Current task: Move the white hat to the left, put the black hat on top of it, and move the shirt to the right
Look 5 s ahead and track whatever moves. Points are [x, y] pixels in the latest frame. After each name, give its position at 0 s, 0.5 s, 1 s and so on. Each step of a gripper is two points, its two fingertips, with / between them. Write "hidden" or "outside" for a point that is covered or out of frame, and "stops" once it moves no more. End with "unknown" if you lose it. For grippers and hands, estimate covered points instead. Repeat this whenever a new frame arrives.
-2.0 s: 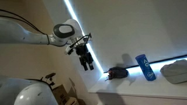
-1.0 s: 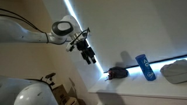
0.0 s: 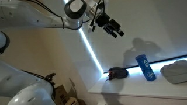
gripper: [124, 35]/[117, 37] [131, 25]/[125, 26] [145, 25]/[138, 24] [146, 29]/[140, 27] [150, 32]/[144, 29] [160, 40]/[155, 37] [162, 55]/[157, 51] [166, 60]/[161, 56] [170, 59]/[165, 54] [168, 63]/[165, 59] [171, 64]/[168, 59]

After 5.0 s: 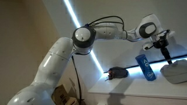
gripper: [171, 64]/[168, 59] [169, 65]/[167, 60] [167, 68]/[167, 64] [171, 67]/[171, 62] [167, 70]/[169, 66] [169, 71]/[171, 67] [168, 72]/[171, 67] [164, 74]/[169, 70] [169, 72]/[172, 67] [170, 72]/[173, 68] [172, 71]/[173, 70]

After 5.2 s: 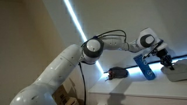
white cap: [177, 71] hidden hidden hidden [162, 38] [140, 51] [129, 61] [124, 64] [120, 65] [122, 72] [124, 78]
blue tennis ball can: [144, 67] [141, 70] [137, 72] [135, 73] stops
gripper: [173, 70]/[173, 69] [180, 59]/[180, 59] outside outside [157, 31]/[157, 31] [136, 43]/[136, 43] [125, 58]/[125, 58] [120, 59]/[120, 59] [116, 61]/[116, 61] [116, 62]/[115, 62] [121, 60]/[120, 61]

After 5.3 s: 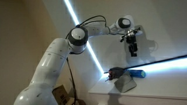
gripper: [135, 57]/[132, 57] [158, 61]/[155, 58] [183, 60]/[179, 54] [185, 57]/[183, 52] outside outside outside outside outside outside outside

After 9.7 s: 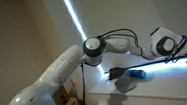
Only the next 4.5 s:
black cap with yellow brim: hidden hidden hidden [185, 52] [174, 45] [154, 37] [138, 42] [130, 59] [122, 63] [113, 66]
gripper: outside outside outside outside [169, 41]/[169, 41] [144, 31]/[143, 31] [129, 39]/[128, 39] [125, 60]/[125, 60] [117, 62]/[117, 62] [110, 63]/[109, 64]

